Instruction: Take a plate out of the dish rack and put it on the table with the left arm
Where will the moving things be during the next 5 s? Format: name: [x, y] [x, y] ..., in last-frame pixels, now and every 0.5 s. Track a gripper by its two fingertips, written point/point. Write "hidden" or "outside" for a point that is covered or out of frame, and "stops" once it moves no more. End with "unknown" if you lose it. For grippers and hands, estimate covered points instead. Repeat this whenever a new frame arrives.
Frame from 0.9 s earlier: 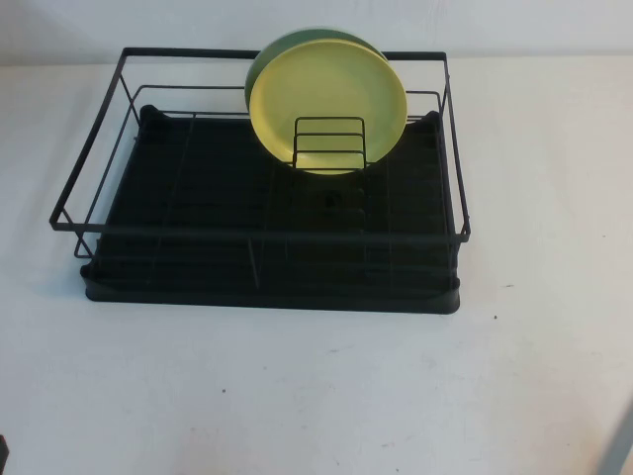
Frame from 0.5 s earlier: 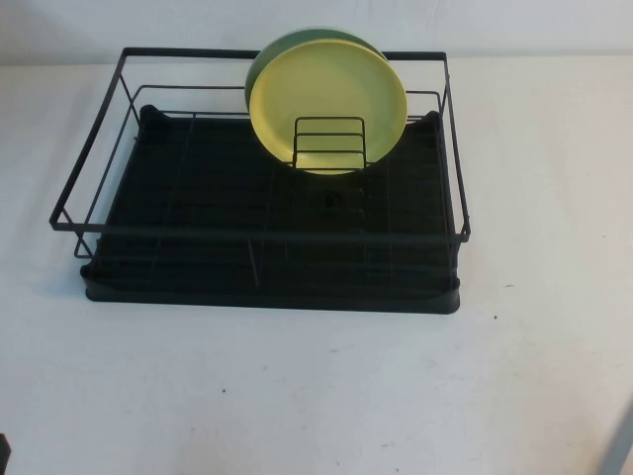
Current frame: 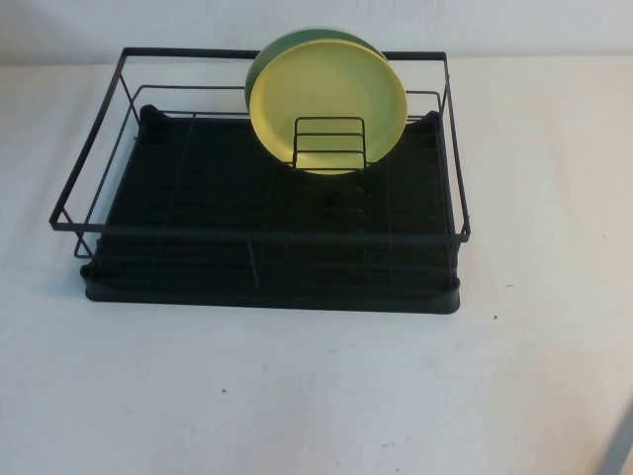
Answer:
yellow plate: [328, 107] [328, 107] [328, 107] [328, 107] [328, 107] [328, 107] [328, 106] [343, 27] [300, 24] [284, 296] [282, 438]
robot's left gripper: outside outside [12, 212]/[12, 212] [174, 43]/[174, 43] [294, 35]/[309, 75] [305, 35]/[324, 72] [305, 37]/[317, 56] outside outside [163, 327]/[164, 328] [192, 414]/[193, 414]

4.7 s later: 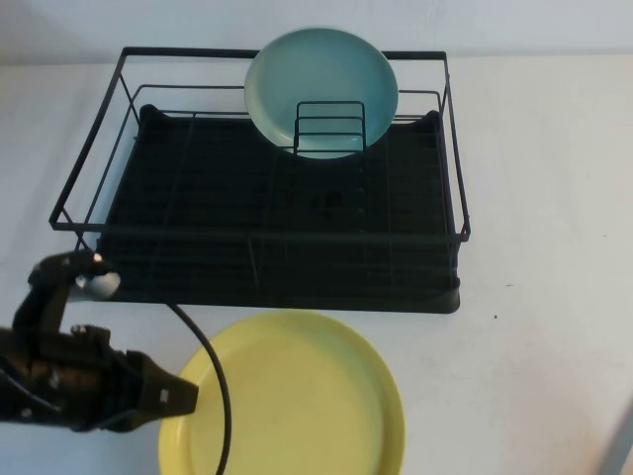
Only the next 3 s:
yellow plate: [282, 430] [282, 443] [283, 456] [283, 468] stops
robot's left gripper: [189, 395]/[189, 396] [199, 425]/[200, 426] [191, 398]/[215, 409] [123, 271]/[124, 272] [10, 385]/[11, 385] outside outside

